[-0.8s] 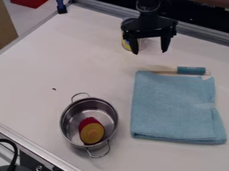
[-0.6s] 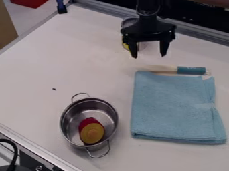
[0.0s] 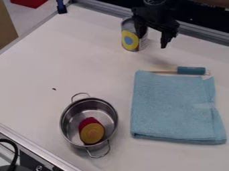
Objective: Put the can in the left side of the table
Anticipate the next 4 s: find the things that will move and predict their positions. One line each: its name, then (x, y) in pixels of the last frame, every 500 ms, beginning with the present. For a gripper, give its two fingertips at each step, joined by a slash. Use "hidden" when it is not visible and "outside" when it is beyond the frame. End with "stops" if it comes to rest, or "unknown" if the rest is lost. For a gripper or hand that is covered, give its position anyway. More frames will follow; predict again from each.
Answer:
tin can with yellow label: (135, 34) (135, 34) (135, 34) (132, 35) (120, 37) (103, 43) (84, 49) (65, 52) (47, 54)
black robot gripper: (141, 38)/(162, 48) (158, 30)/(171, 44) (160, 25)/(171, 40) (149, 24)/(159, 38) (135, 28)/(143, 43) (116, 33)/(125, 48) (95, 38)/(104, 53) (77, 41)/(85, 56) (60, 41)/(68, 57)

